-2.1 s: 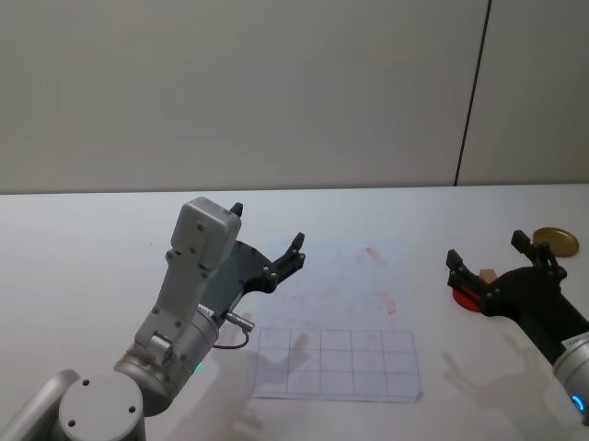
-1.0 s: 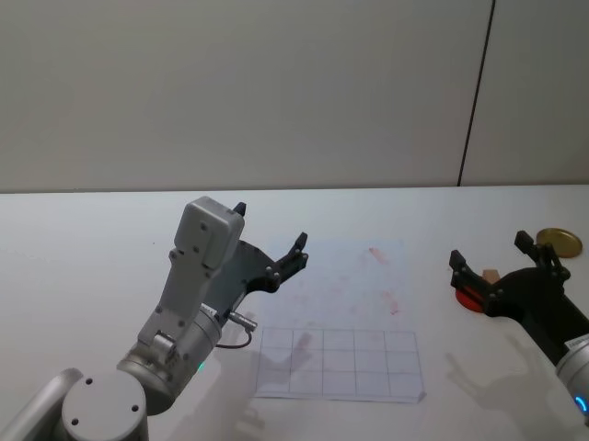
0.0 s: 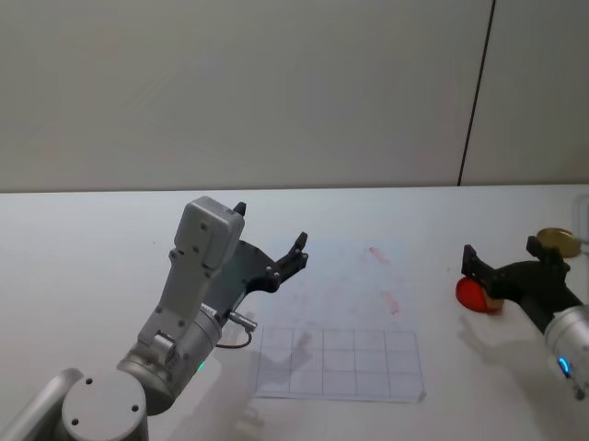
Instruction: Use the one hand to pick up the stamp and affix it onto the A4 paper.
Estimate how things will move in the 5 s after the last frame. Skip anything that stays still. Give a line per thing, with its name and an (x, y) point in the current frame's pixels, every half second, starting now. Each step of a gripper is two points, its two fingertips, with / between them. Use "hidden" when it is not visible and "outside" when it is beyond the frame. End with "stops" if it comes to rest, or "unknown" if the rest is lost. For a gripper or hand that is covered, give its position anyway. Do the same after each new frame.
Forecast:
wooden stamp: (492, 290) (492, 290) (492, 290) (490, 289) (484, 283) (481, 286) (478, 289) (477, 289) (473, 277) (446, 247) (414, 257)
robot's right gripper: (464, 253)/(523, 243) (462, 260)/(520, 255) (464, 271)/(516, 269) (472, 279)/(498, 279) (477, 273)/(490, 272) (478, 266)/(492, 266) (468, 279)/(481, 279) (466, 286)/(479, 285) (468, 271)/(481, 270) (431, 231)/(444, 229) (380, 239)/(392, 236)

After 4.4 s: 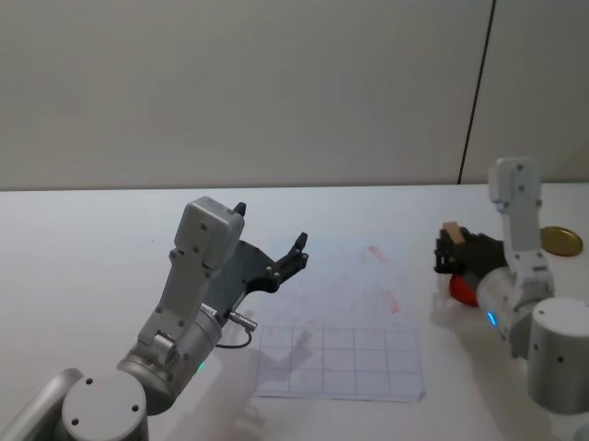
wooden stamp: (452, 244) (420, 255) (388, 266) (372, 271) (366, 274) (367, 266) (389, 213) (433, 214) (466, 245) (474, 259) (476, 268)
robot's right gripper: (442, 236)/(455, 234) (387, 235)/(400, 232) (370, 254)/(381, 251) (363, 267)/(374, 263) (357, 276)/(368, 273) (356, 262)/(367, 258) (370, 203)/(382, 200) (422, 203)/(435, 200) (456, 238)/(469, 236) (466, 264)/(479, 262) (454, 272)/(479, 268)

